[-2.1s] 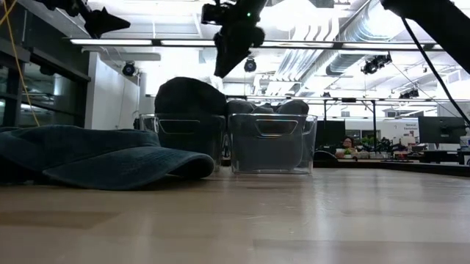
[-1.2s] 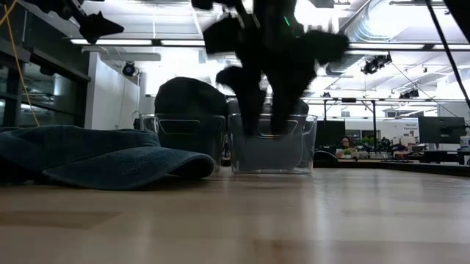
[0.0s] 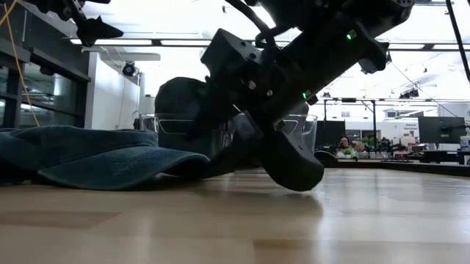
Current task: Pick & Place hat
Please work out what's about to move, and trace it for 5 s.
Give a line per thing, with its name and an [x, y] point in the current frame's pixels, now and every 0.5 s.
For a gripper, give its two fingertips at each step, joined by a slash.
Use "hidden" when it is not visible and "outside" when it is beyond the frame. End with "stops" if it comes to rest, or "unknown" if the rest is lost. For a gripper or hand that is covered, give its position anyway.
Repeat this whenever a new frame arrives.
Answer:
dark blue baseball cap: [96, 156] [95, 156] [95, 152] [101, 142] [99, 105] [128, 50] [131, 35] [136, 11] [138, 11] [143, 7] [148, 8]
robot's left gripper: [123, 35]/[111, 3] [123, 35]/[111, 3] [122, 35]/[111, 2] [123, 34]/outside [127, 36]/[127, 1] [126, 39]/[129, 3] [132, 49]/[138, 13] [133, 46]/[137, 8] [135, 34]/outside [140, 17]/outside outside
robot's right gripper: [201, 174]/[188, 140] [188, 167]/[176, 134] [181, 154]/[177, 140] [180, 120]/[180, 119] [179, 52]/[179, 51] outside outside outside outside outside outside

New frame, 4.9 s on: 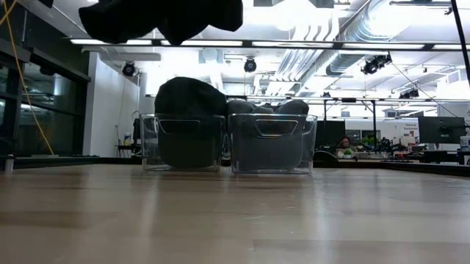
dark blue baseball cap: [148, 7] [151, 9] [158, 13] [158, 53] [157, 38] [156, 23] [152, 13] [149, 10] stops
robot's left gripper: outside outside outside outside [150, 22]/outside [151, 29]/outside [152, 33]/outside [151, 32]/outside [146, 32]/outside [137, 13]/outside [141, 21]/outside

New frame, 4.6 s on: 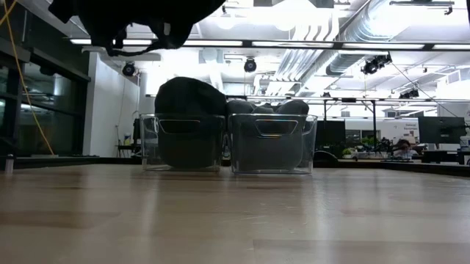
dark blue baseball cap: [148, 9] [148, 11] [147, 12] [152, 11] [153, 14] [154, 22] [160, 9] [156, 31] [172, 47] [180, 69] [183, 86]
robot's left gripper: [136, 12]/outside [140, 20]/outside [131, 6]/outside outside outside outside outside [163, 8]/[163, 8] [163, 38]/[163, 38] [162, 54]/[162, 54] [167, 74]/[167, 74]
robot's right gripper: outside outside outside outside outside outside [267, 20]/[278, 13] [293, 60]/[302, 52] [323, 87]/[333, 83] [349, 103]/[356, 107] [353, 108]/[360, 111]

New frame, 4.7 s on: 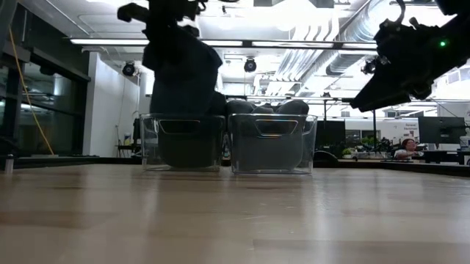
dark blue baseball cap: [182, 79] [183, 91] [184, 102] [185, 113] [185, 118] [184, 116] stops
robot's left gripper: [163, 63]/[163, 63] [170, 75]/[170, 75] [168, 87]/[168, 87] [173, 103]/[173, 103] [179, 110]/[176, 109] [185, 94]/[172, 93] [190, 68]/[179, 68] [185, 53]/[177, 55] [182, 26]/[180, 22] [159, 25]/[159, 25] [161, 32]/[161, 32]
robot's right gripper: [353, 107]/[361, 110] [353, 108]/[360, 111] [354, 109]/[360, 112] [353, 107]/[359, 110] [353, 108]/[359, 111] [354, 108]/[359, 112] [354, 109]/[359, 112] [354, 109]/[360, 112] [363, 105]/[366, 107] [372, 76]/[372, 83] [365, 42]/[361, 55]

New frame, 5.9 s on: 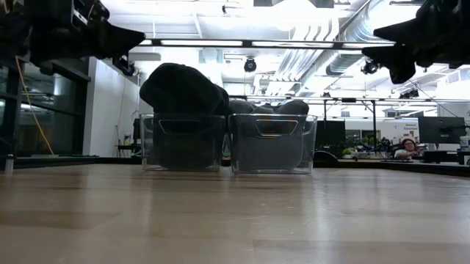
robot's left gripper: [146, 35]/[146, 35] [139, 38]/[139, 38] [144, 53]/[144, 53] [138, 72]/[138, 72] [129, 79]/[129, 79] stops
robot's right gripper: [376, 34]/[364, 50] [375, 33]/[363, 50] [375, 44]/[363, 61] [376, 57]/[364, 72] [373, 60]/[362, 75] [371, 66]/[361, 80] stops

